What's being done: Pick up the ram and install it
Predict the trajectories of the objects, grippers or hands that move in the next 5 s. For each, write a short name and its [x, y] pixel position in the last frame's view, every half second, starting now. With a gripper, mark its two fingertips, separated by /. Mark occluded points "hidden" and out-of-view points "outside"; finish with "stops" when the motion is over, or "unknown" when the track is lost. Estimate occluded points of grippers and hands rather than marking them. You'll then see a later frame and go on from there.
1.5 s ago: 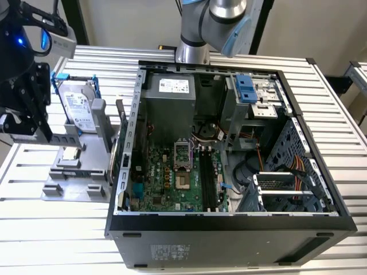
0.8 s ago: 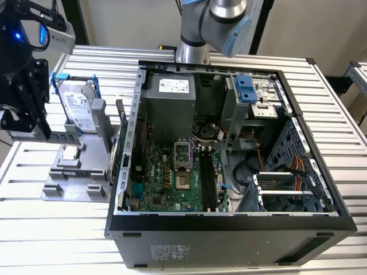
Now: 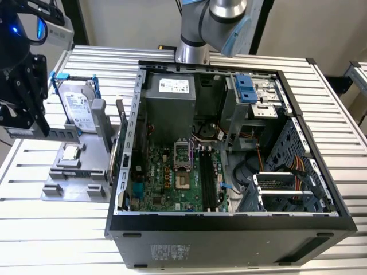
RAM stick: [42, 133] [41, 131] [40, 129] [39, 126] [38, 124] [37, 122] [37, 121] [37, 120] [39, 120] [42, 120] [44, 120]
black robot gripper: [41, 136]/[43, 132] [40, 133]/[42, 130] [39, 131]/[41, 127] [38, 128]/[39, 125] [36, 125]/[38, 122] [36, 124]/[38, 121] [36, 123]/[38, 120] [36, 122]/[38, 119] [38, 122]/[40, 119] [41, 122]/[43, 119] [43, 122]/[45, 119]

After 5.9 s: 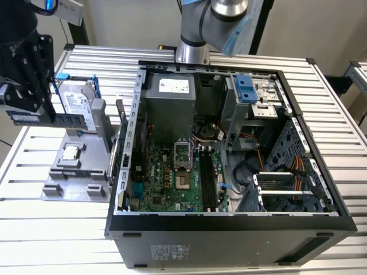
RAM stick: [47, 120] [47, 120] [49, 120] [52, 120] [53, 120] [55, 120] [56, 120] [58, 120] [59, 120] stops
black robot gripper: [47, 122]/[49, 119] [47, 122]/[49, 119] [49, 122]/[51, 119] [52, 122]/[53, 119] [53, 122]/[55, 119] [55, 122]/[57, 119] [57, 122]/[58, 119] [58, 122]/[60, 119] [60, 122]/[61, 119] stops

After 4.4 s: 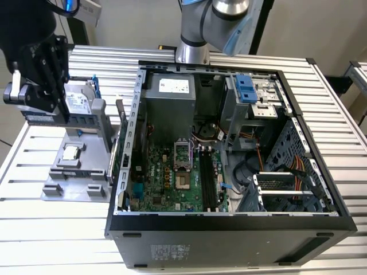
RAM stick: [60, 120] [62, 120] [63, 120] [64, 120] [65, 120] [66, 120] [67, 120] [69, 120] [71, 120] [74, 120] [76, 120]
black robot gripper: [61, 122]/[63, 119] [62, 122]/[64, 119] [63, 122]/[65, 119] [64, 122]/[66, 119] [66, 122]/[67, 119] [67, 122]/[68, 119] [68, 122]/[70, 119] [70, 122]/[71, 119] [72, 122]/[73, 119] [74, 122]/[76, 119] [77, 122]/[78, 119]

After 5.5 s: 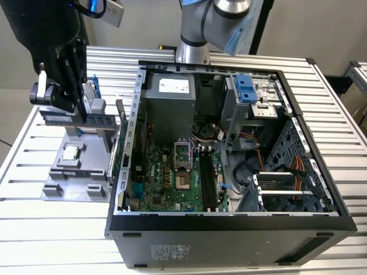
RAM stick: [79, 120] [81, 120] [83, 120] [85, 120] [88, 120] [91, 120] [93, 120] [95, 120] [98, 120] [100, 120] [102, 120]
black robot gripper: [79, 122]/[81, 119] [81, 122]/[83, 119] [83, 122]/[85, 119] [86, 122]/[88, 119] [88, 122]/[90, 119] [91, 122]/[92, 119] [93, 122]/[95, 119] [96, 123]/[97, 119] [98, 123]/[99, 119] [101, 123]/[102, 119] [103, 123]/[104, 119]

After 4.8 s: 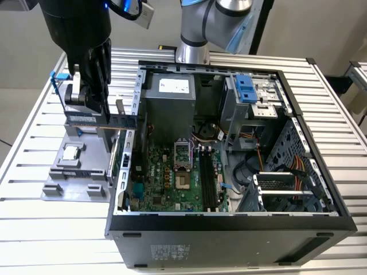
RAM stick: [102, 120] [104, 120] [106, 120] [108, 120] [110, 120] [112, 120] [113, 120] [115, 121] [117, 121] stops
black robot gripper: [102, 123]/[103, 119] [105, 123]/[106, 119] [107, 123]/[108, 119] [108, 123]/[110, 119] [110, 123]/[111, 119] [112, 123]/[113, 119] [114, 123]/[115, 119] [116, 123]/[117, 119] [118, 123]/[119, 119] stops

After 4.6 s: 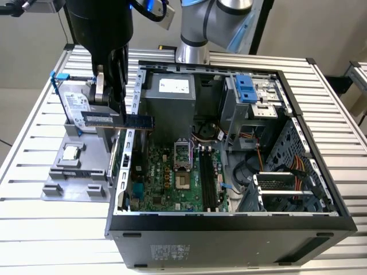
RAM stick: [119, 121] [120, 121] [121, 121] [122, 121] [124, 121] [124, 121] [125, 121] [126, 121] [127, 121] stops
black robot gripper: [119, 123]/[120, 119] [121, 123]/[122, 119] [122, 123]/[123, 119] [123, 123]/[124, 119] [124, 123]/[125, 119] [125, 123]/[125, 119] [126, 123]/[126, 119] [126, 123]/[127, 119] [127, 123]/[128, 120] stops

